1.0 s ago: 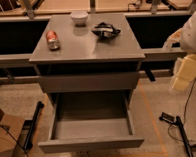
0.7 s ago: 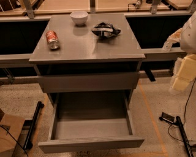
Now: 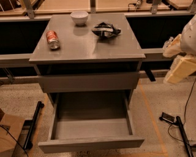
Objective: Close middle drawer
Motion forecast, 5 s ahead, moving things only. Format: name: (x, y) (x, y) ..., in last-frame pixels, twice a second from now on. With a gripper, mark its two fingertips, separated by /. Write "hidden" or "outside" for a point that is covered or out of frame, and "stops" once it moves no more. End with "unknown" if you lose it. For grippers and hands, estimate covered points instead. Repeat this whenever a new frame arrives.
gray wooden drawer: (91, 122) (91, 122) (91, 122) (91, 122) (91, 122) (91, 122) (91, 122) (91, 122) (91, 122) (91, 120) (91, 118)
robot gripper with yellow fingers: (164, 55)/(166, 82) (160, 70)/(161, 80) (156, 79)/(156, 83) (153, 88)/(153, 92) (142, 116)/(143, 119) (136, 124)/(137, 127) (130, 132)/(131, 135) (128, 137)/(129, 140) (123, 143)/(125, 146) (121, 145)/(123, 148) (121, 141)/(123, 144)

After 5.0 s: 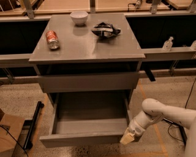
gray wooden drawer: (91, 118) (91, 115) (91, 110) (90, 106) (90, 106) (90, 99) (90, 99) (90, 98) (90, 98) stops
robot gripper with yellow fingers: (121, 141)/(123, 144) (121, 139)/(123, 142) (117, 133)/(119, 136) (114, 128)/(116, 131) (113, 127)/(115, 130) (110, 120)/(112, 122) (109, 117)/(110, 120) (108, 112)/(109, 114) (107, 106)/(108, 108) (109, 114)/(111, 116) (112, 122)/(114, 124)

